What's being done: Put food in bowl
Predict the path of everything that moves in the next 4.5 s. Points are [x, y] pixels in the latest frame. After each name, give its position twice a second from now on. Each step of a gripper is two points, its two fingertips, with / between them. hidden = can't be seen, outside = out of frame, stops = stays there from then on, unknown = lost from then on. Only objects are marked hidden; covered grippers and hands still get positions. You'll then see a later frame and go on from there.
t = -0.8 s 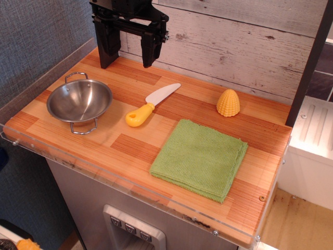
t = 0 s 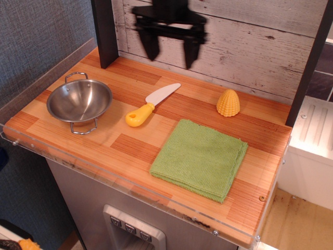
yellow toy corn: [228, 104] [228, 104] [228, 103] [228, 102] [236, 95] [181, 70] [141, 78] [101, 85] [82, 98] [88, 104]
black robot gripper: [153, 59]/[188, 68] [185, 74]/[220, 83] [206, 89]/[238, 99] [213, 102]/[238, 111] [222, 94]/[247, 102] [167, 72]/[193, 77] [125, 79]/[152, 84] [83, 86]/[112, 90] [59, 91]/[92, 96] [76, 85]/[113, 90]

